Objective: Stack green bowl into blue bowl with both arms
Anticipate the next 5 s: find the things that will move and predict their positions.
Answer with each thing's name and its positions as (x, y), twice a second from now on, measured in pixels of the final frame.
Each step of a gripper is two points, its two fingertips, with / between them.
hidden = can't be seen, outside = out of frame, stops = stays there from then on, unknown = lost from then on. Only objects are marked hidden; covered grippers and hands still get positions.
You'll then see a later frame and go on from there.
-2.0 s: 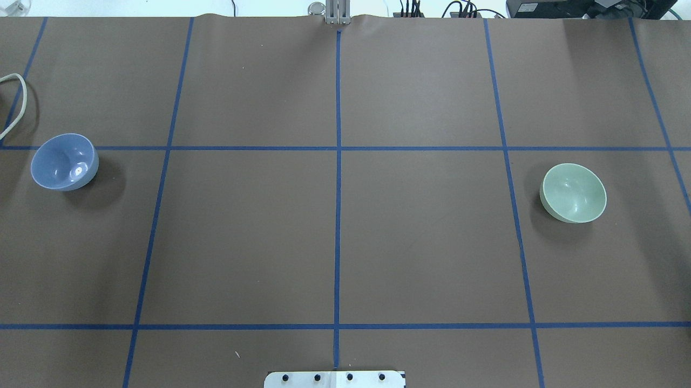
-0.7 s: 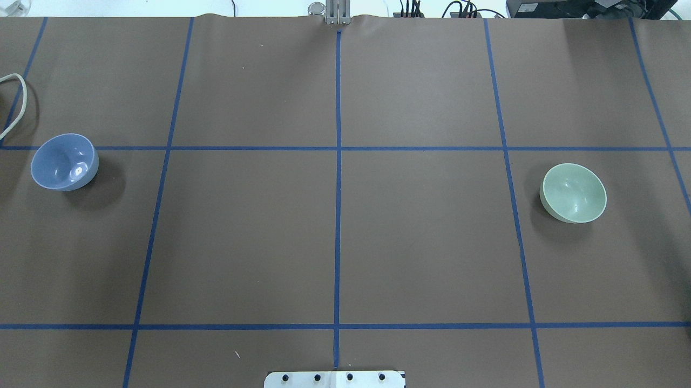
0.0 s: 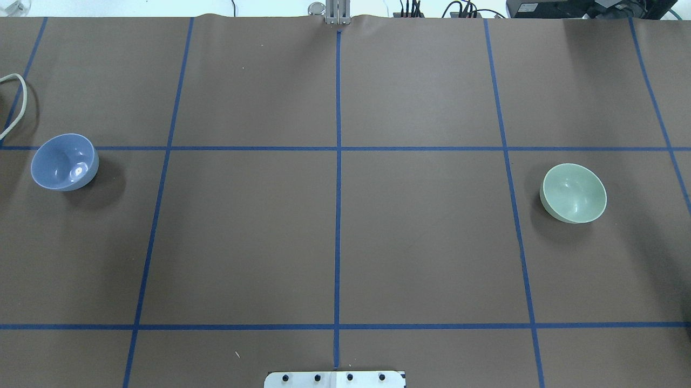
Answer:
blue bowl: (65, 163) (65, 163) (65, 163) (67, 162) (92, 149) (148, 122) (253, 143) (327, 176) (337, 190) (339, 198) (341, 198)
robot's left gripper: outside outside/(10, 146) (18, 144)/(52, 151) (41, 152)/(57, 155) (62, 146)/(64, 146) (120, 123)/(122, 122) (230, 149)/(231, 149) (296, 182)/(298, 182) (307, 195)/(308, 195) (309, 203)/(311, 203) (293, 201)/(323, 198)
robot's right gripper: outside (690, 127)/outside stops

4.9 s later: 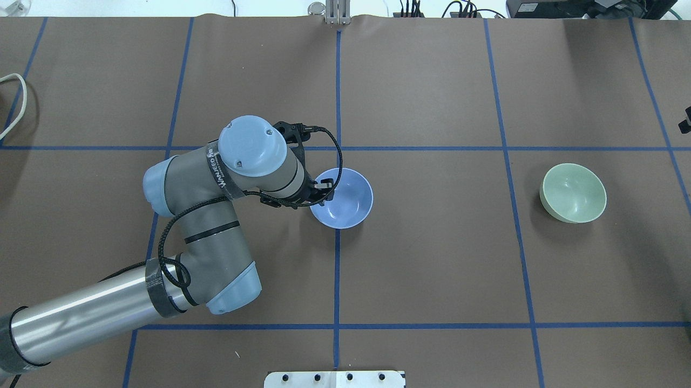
green bowl: (573, 193) (573, 193) (573, 193) (573, 193) (573, 193) (573, 193) (573, 193) (571, 196) (540, 175) (459, 138) (373, 143)
robot's left gripper: (298, 203)/(321, 200) (240, 181)/(282, 179) (87, 127)/(127, 133) outside outside outside outside outside outside stops
robot's right gripper: (686, 127)/outside (684, 127)/outside (670, 129)/outside (630, 139)/(666, 127) (600, 164)/(632, 148) (586, 181)/(614, 166) (590, 188)/(606, 179) (596, 186)/(598, 185) (567, 169)/(569, 168) (495, 135)/(498, 135) (400, 145)/(402, 145)

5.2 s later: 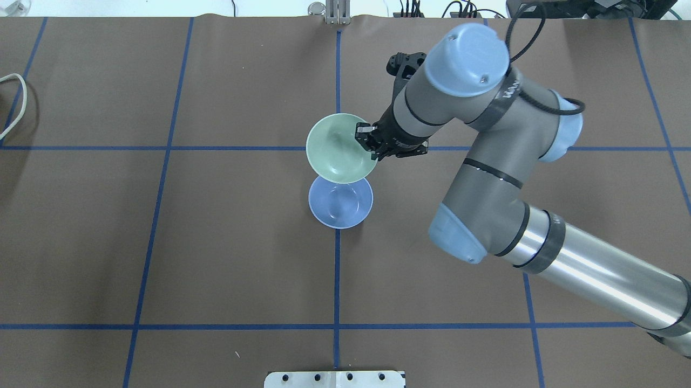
green bowl: (341, 149) (330, 176) (337, 187) (340, 197) stops
robot's right gripper: (376, 155)/(378, 155) (362, 181)/(364, 181) (367, 190)/(369, 191) (370, 201)/(372, 201) (371, 202)/(373, 202) (358, 194)/(380, 197) (368, 142)/(410, 149) (465, 75)/(508, 75) (600, 58)/(642, 52) outside outside

